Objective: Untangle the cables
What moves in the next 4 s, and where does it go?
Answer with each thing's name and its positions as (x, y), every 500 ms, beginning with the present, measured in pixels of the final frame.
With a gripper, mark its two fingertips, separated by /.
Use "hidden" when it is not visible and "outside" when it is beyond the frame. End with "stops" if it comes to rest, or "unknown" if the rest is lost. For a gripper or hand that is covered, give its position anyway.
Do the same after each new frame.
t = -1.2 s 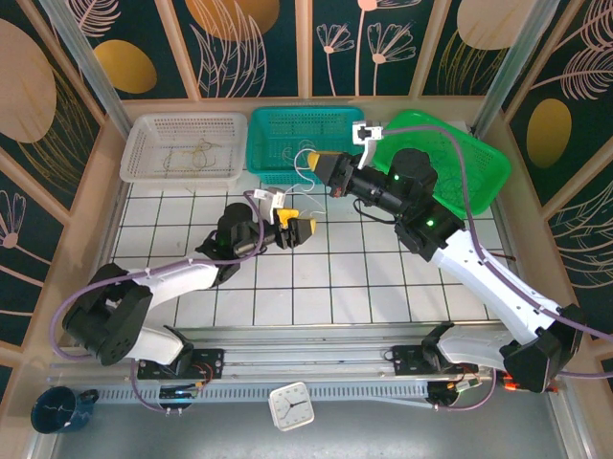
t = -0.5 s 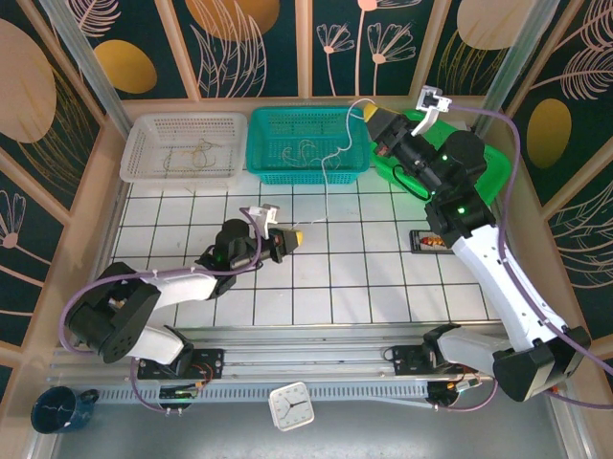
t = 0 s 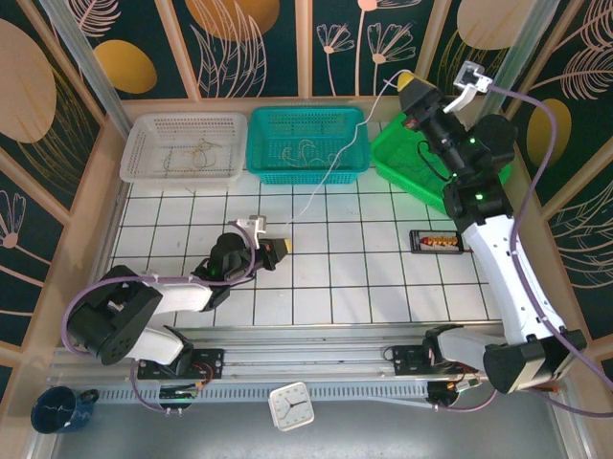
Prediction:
white cable: (347, 146) (358, 115) (358, 99) (341, 109) (318, 134) (312, 153) stops
robot's left gripper: (288, 241)/(288, 241) (280, 230)/(288, 231) (258, 221)/(281, 221) (244, 227)/(266, 224) (240, 228)/(262, 225) (230, 207)/(258, 203) (157, 198)/(192, 186) (159, 221)/(193, 212) (163, 210)/(197, 205)
robot's right gripper: (403, 76)/(403, 76) (381, 70)/(381, 70) (363, 19)/(363, 19) (340, 23)/(341, 23) (319, 99)/(326, 104) (337, 116)/(360, 121) (405, 192)/(438, 201) (420, 216)/(453, 225) (416, 204)/(449, 210)

